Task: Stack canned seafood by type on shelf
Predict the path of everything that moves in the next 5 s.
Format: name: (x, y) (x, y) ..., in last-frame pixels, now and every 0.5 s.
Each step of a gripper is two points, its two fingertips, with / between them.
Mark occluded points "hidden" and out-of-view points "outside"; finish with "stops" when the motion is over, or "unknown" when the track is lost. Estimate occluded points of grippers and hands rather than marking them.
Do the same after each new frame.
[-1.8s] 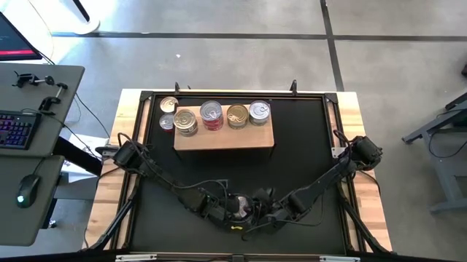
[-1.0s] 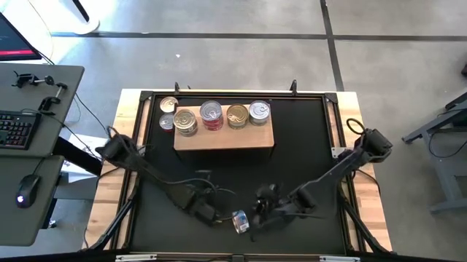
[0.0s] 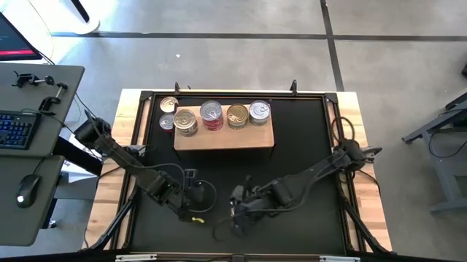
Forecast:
left gripper: (204, 212)/(207, 199) (204, 212)/(207, 199) (204, 212)/(207, 199) (208, 210)/(212, 197) (212, 209)/(215, 195) (217, 207)/(220, 191) (221, 202)/(226, 188) (224, 197)/(231, 184) (227, 193)/(235, 181) stops
right gripper: (234, 220)/(234, 204) (225, 213)/(225, 198) (223, 211)/(224, 196) (222, 208)/(224, 193) (221, 205)/(223, 189) (221, 203)/(223, 187) (226, 201)/(228, 185) (231, 198)/(234, 183) (235, 196)/(238, 181) stops

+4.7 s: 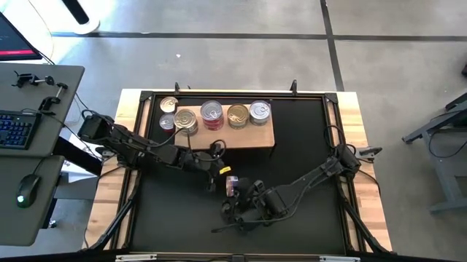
short seafood can with pink label: (232, 186) (232, 186) (232, 186) (234, 189) (235, 191) hidden hidden hidden (242, 177) (222, 149) (188, 113)
left gripper: (225, 189)/(233, 180) (227, 194)/(233, 181) (228, 198)/(232, 182) (226, 201)/(229, 186) (223, 204)/(227, 189) (223, 204)/(227, 189) (221, 204)/(224, 189) (207, 202)/(209, 190) (190, 201)/(189, 196) (177, 205)/(176, 201) (170, 156)/(169, 153)
right gripper: (232, 195)/(237, 179) (232, 195)/(239, 180) (233, 194)/(240, 181) (232, 197)/(240, 183) (230, 200)/(239, 185) (224, 201)/(229, 186) (220, 202)/(224, 187) (221, 202)/(225, 188) (234, 189)/(238, 174) (219, 156)/(223, 143) (188, 115)/(192, 109)

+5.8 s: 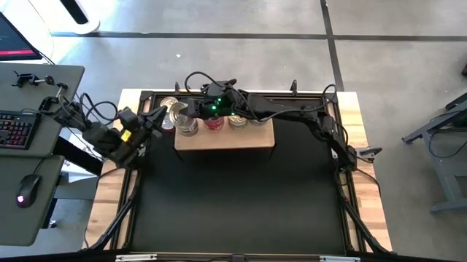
left gripper: (167, 108)/(164, 106) (171, 111)/(168, 108) (181, 116)/(178, 113) (180, 114)/(177, 111) (182, 114)/(180, 111) (177, 112)/(174, 109) (179, 116)/(176, 113) (181, 121)/(178, 118) stops
right gripper: (178, 112)/(184, 108) (178, 108)/(184, 104) (177, 108)/(183, 105) (182, 113)/(187, 108) (183, 114)/(188, 108) (183, 114)/(188, 108) (182, 113)/(188, 107) (181, 112)/(187, 106) (183, 114)/(187, 105) (186, 116)/(188, 104) (187, 119)/(186, 103)

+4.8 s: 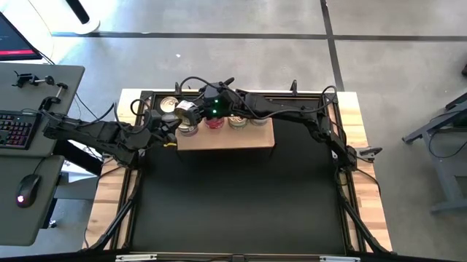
short seafood can with pink label: (185, 110) (184, 110) (184, 111) (185, 112) (186, 112) (185, 119) (183, 129) (184, 131) (165, 114) (174, 118) (176, 116)
left gripper: (182, 122)/(180, 119) (182, 122)/(180, 119) (184, 123)/(180, 120) (181, 124)/(177, 120) (176, 129)/(172, 119) (178, 135)/(175, 120) (182, 140)/(180, 122) (183, 140)/(182, 122) (169, 124)/(162, 107) (177, 121)/(168, 114) (180, 119)/(171, 112)
right gripper: (187, 118)/(187, 103) (186, 119)/(185, 103) (186, 120)/(185, 103) (187, 121)/(185, 103) (187, 122)/(185, 103) (186, 129)/(185, 110) (185, 138)/(185, 120) (187, 141)/(187, 122) (202, 122)/(202, 106) (210, 117)/(209, 102) (222, 117)/(221, 101)

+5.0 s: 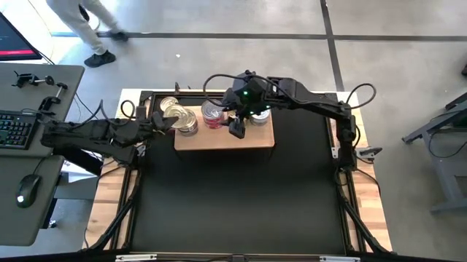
short seafood can with pink label: (176, 116) (180, 115) (182, 115) (182, 115) (182, 115) (182, 115) (182, 114) (182, 114) (184, 115) stops
right gripper: (222, 117)/(221, 101) (219, 125)/(218, 109) (200, 122)/(200, 106) (185, 123)/(184, 106) (185, 123)/(183, 106) (185, 123)/(183, 106) (185, 123)/(183, 106) (185, 123)/(183, 106) (190, 122)/(188, 106) stops

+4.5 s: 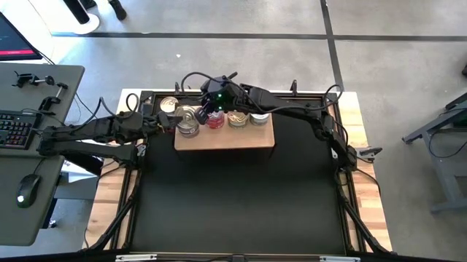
left gripper: (183, 119)/(176, 112) (183, 118)/(176, 112) (183, 118)/(175, 112) (182, 117)/(175, 111) (184, 118)/(175, 111) (183, 117)/(174, 111) (175, 114)/(167, 111) (171, 112)/(164, 111) (164, 112)/(160, 110) (166, 113)/(162, 109) (173, 126)/(169, 116)
right gripper: (195, 121)/(192, 106) (191, 121)/(190, 106) (188, 121)/(188, 106) (185, 122)/(185, 107) (186, 122)/(185, 108) (186, 122)/(186, 108) (187, 121)/(187, 107) (194, 115)/(192, 101) (205, 104)/(203, 90) (209, 105)/(207, 91) (215, 108)/(212, 94)

